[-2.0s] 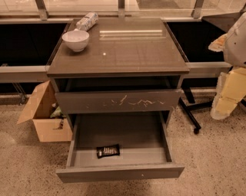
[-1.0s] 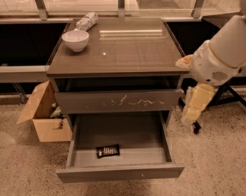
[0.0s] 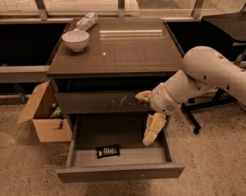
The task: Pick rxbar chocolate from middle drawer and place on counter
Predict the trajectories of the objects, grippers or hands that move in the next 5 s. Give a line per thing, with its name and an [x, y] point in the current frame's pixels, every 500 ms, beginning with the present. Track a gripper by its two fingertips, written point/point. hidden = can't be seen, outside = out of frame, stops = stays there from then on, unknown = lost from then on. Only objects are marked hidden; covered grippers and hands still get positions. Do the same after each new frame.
robot gripper with yellow fingers: [136, 96]/[146, 144] [131, 101]/[142, 146] [121, 114]/[131, 153] [113, 123]/[120, 159] [110, 127]/[113, 161] [108, 129]/[111, 162] [106, 133]/[109, 165] stops

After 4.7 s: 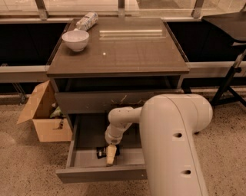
robot gripper with yellow fingers: [105, 134]/[109, 165] [105, 135]/[109, 165] [106, 134]/[111, 164] [108, 133]/[112, 164] [110, 131]/[114, 163] [109, 132]/[113, 163] [108, 133]/[111, 164] [106, 135]/[109, 164] [105, 139]/[107, 163] [106, 143]/[107, 159] [106, 147]/[107, 155]

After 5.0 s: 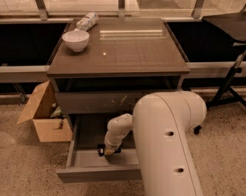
black rxbar chocolate bar: [109, 149] [111, 147] [113, 144] [114, 142] [114, 140] [114, 134] [115, 128] [118, 118] [126, 99] [139, 71] [152, 43]
robot gripper with yellow fingers: [106, 147]/[107, 155] [108, 143]/[109, 153] [109, 139]/[111, 151] [110, 136]/[112, 149] [109, 135]/[111, 148] [108, 128]/[112, 143] [107, 122]/[113, 137] [109, 111]/[117, 128] [117, 91]/[126, 110] [131, 61]/[139, 82] [145, 31]/[153, 55]

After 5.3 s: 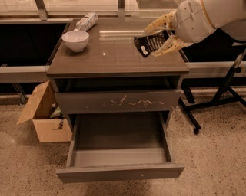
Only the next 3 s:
black rxbar chocolate bar: [152, 43] [150, 42] [142, 50] [146, 40] [151, 36] [149, 50] [143, 59]
robot gripper with yellow fingers: [145, 31]/[153, 55] [142, 31]/[150, 53] [135, 41]/[141, 57] [139, 31]/[143, 47] [145, 27]/[148, 42] [148, 31]/[150, 50] [151, 23]/[156, 61]

